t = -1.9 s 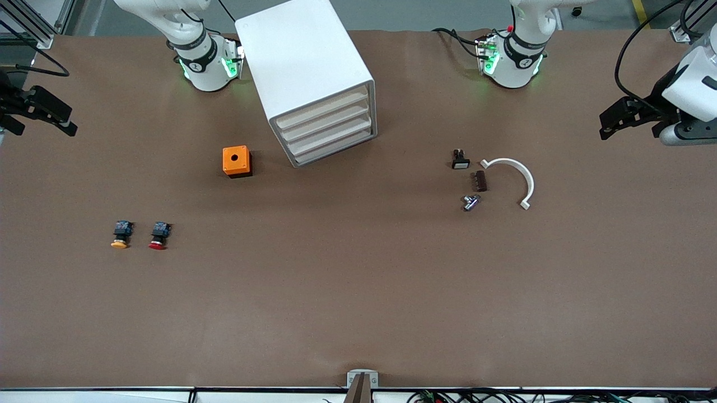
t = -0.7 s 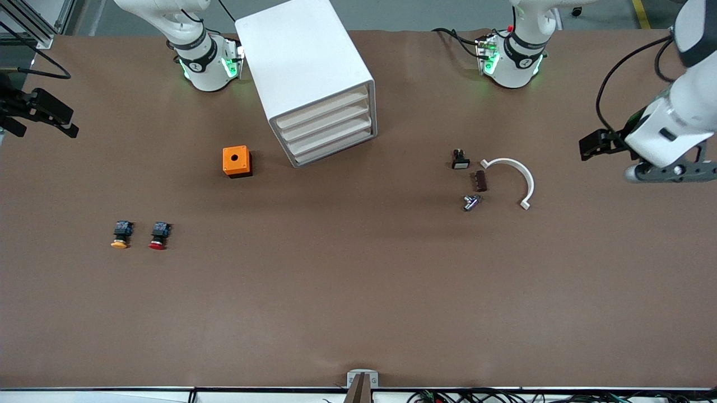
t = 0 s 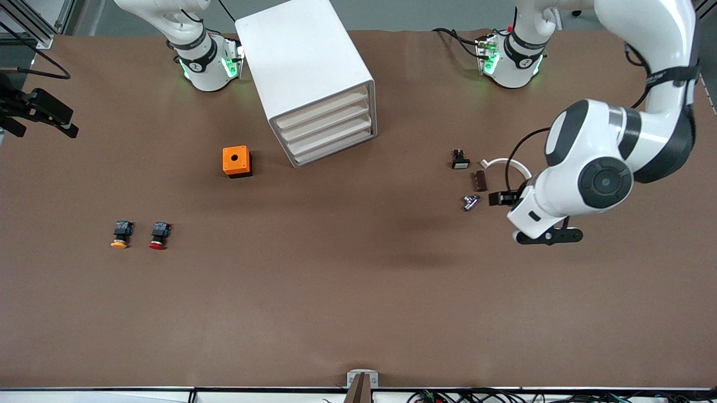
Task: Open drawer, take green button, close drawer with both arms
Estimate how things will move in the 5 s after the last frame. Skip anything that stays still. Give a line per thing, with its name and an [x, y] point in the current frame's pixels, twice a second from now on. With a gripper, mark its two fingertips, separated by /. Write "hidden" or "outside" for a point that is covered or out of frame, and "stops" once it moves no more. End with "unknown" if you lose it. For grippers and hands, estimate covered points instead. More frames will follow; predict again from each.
white drawer: [310, 96] [310, 96] [310, 96] [310, 96] [310, 96] [310, 96] [310, 96] [310, 96] [310, 96] [315, 105] [328, 130]
robot's left gripper: [498, 201]/[535, 199] [440, 210]/[469, 194] [412, 208]/[432, 182] [397, 201]/[403, 171] [375, 185]/[375, 156] [368, 182]/[364, 155] [355, 173]/[351, 149] [343, 154]/[338, 131] [337, 140]/[333, 126] [336, 135]/[335, 131] [353, 166]/[352, 162]

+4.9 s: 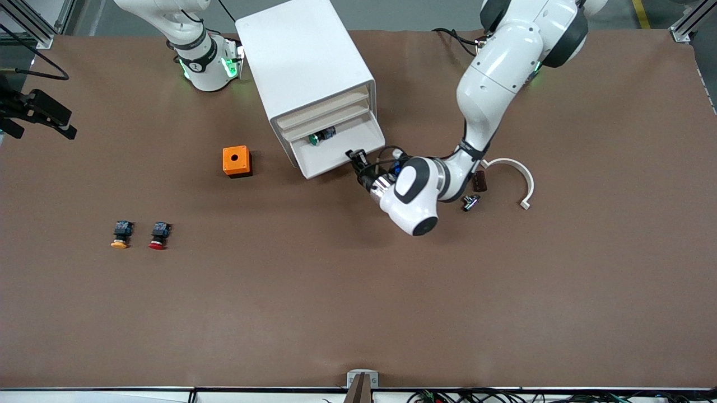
white drawer: [326, 127] [334, 141] [342, 155] stops
green push button: [323, 135] [330, 149] [337, 161] [334, 163] [334, 163] [334, 163] hidden hidden hidden hidden hidden
robot's left gripper: [348, 156]/[347, 152] [363, 181]/[362, 177] [365, 186]/[364, 180] [379, 212]/[377, 188] [410, 233]/[407, 204] [439, 241]/[445, 208] [455, 233]/[478, 206] [454, 226]/[480, 203] [451, 224]/[476, 202] stops
robot's right gripper: [24, 134]/[73, 135] [16, 132]/[66, 133] [92, 134]/[135, 144] [224, 122]/[255, 147] [292, 127]/[316, 153] [314, 146]/[332, 173] [316, 151]/[334, 177] [324, 152]/[342, 176] [328, 156]/[342, 175] [333, 159]/[341, 170] [326, 158]/[335, 170]

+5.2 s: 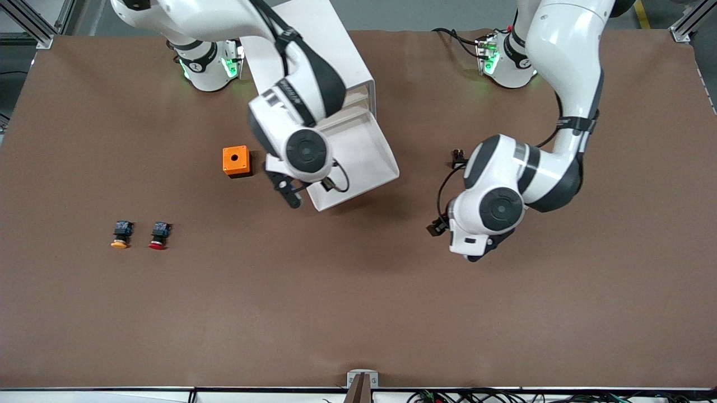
white drawer: [339, 157] [339, 157] [339, 157] [335, 147] [321, 118] [310, 96] stops
green push button: hidden hidden hidden [174, 235] [181, 234] [185, 233] stops
robot's left gripper: [436, 224]/[462, 203] [388, 228]/[414, 212] [366, 222]/[391, 209] [343, 203]/[369, 191] [322, 172]/[347, 160] [317, 153]/[341, 141] [327, 169]/[352, 156] [384, 236]/[412, 222] [438, 258]/[472, 247] [514, 237]/[556, 228] [599, 192]/[646, 189]
robot's right gripper: [311, 161]/[320, 174] [223, 178]/[239, 186] [162, 214]/[179, 217] [170, 234]/[185, 236] [175, 234]/[189, 236] [176, 231]/[190, 234] [177, 231]/[190, 234] [181, 231]/[194, 234] [181, 231]/[195, 234] [169, 228]/[197, 234] [140, 214]/[174, 220]

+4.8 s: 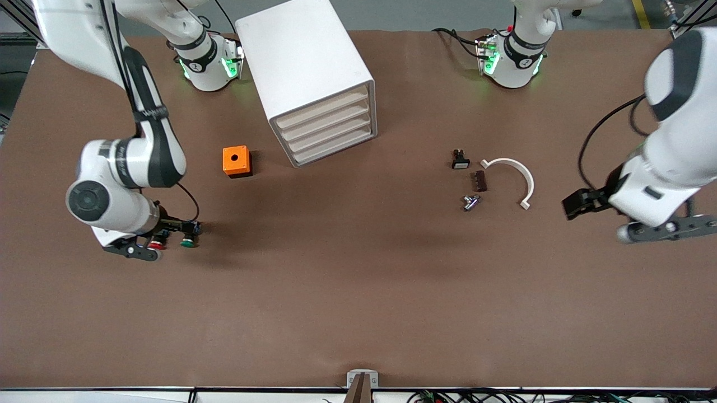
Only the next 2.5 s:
robot's left gripper: [570, 215]/[616, 210] [614, 163]/[663, 161] [608, 125]/[656, 124] [604, 118]/[652, 116] [594, 124]/[641, 124] [595, 126]/[643, 126]
robot's right gripper: [154, 221]/[186, 228] [113, 200]/[152, 202] [81, 159]/[123, 159] [75, 159]/[117, 160] [71, 159]/[115, 159] [65, 152]/[109, 152]

